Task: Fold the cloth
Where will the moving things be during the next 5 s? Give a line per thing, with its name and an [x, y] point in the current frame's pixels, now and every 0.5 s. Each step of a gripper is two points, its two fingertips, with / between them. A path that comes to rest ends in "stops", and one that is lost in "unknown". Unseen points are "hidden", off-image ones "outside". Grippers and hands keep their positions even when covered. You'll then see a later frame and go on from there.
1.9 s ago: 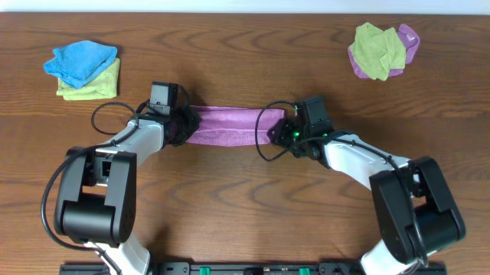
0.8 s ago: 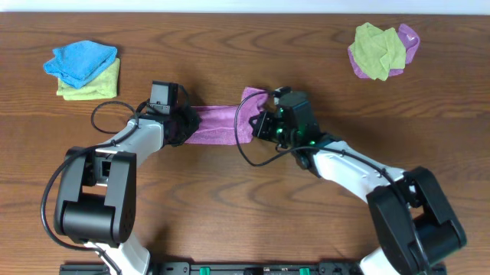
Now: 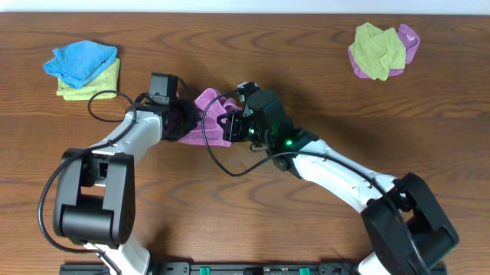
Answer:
purple cloth: [208, 120] [204, 121] stops
robot's left gripper: [195, 121]/[195, 120] [176, 103]/[176, 103] [140, 104]/[141, 104] [127, 107]/[127, 107] [127, 107]/[127, 107] [126, 107]/[127, 107] [113, 117]/[137, 94] [121, 124]/[145, 100] [140, 129]/[164, 106] [164, 141]/[187, 119] [177, 152]/[194, 129]
robot's right gripper: [218, 120]/[218, 120] [219, 119]/[219, 119] [202, 111]/[202, 111] [191, 120]/[191, 120] [187, 126]/[187, 126] [167, 126]/[190, 123] [187, 118]/[217, 114] [247, 138]/[280, 125] [292, 181]/[325, 173] [303, 177]/[338, 174] [303, 176]/[338, 174]

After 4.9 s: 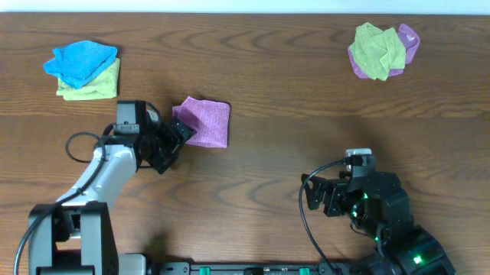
purple cloth: [201, 122] [201, 122] [201, 122] [204, 121] [204, 114] [183, 85] [136, 48] [102, 32] [98, 34] [88, 39] [84, 43]
robot's left gripper: [177, 154]/[195, 131] [173, 151]/[189, 127] [176, 142]/[191, 118] [185, 132]/[195, 118] [193, 115]/[193, 114] [173, 77]/[173, 77] [130, 30]/[131, 29] [82, 30]/[82, 30] [86, 33]/[87, 32] [73, 38]/[73, 37] [71, 53]/[75, 45]

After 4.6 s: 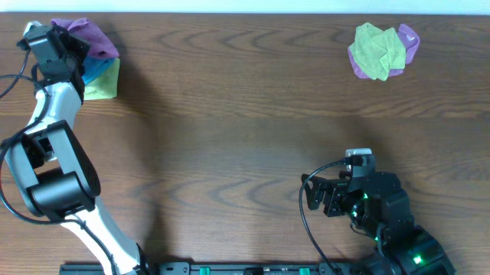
purple cloth: [85, 40] [84, 44] [83, 48] stops
robot's left gripper: [72, 41]/[72, 40] [68, 59]/[75, 46] [56, 84]/[68, 55] [51, 69]/[67, 38] [92, 58]/[110, 31] [148, 93]/[177, 73] [136, 137]/[168, 121] [114, 189]/[147, 174] [115, 202]/[151, 192] [114, 201]/[151, 192] [119, 198]/[157, 194]

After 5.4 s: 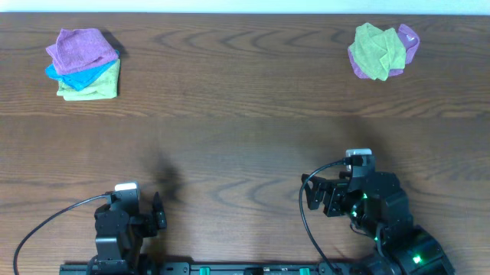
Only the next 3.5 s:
robot's right gripper: [304, 177]/[338, 175] [321, 180]/[359, 177] [336, 190]/[375, 185] stops

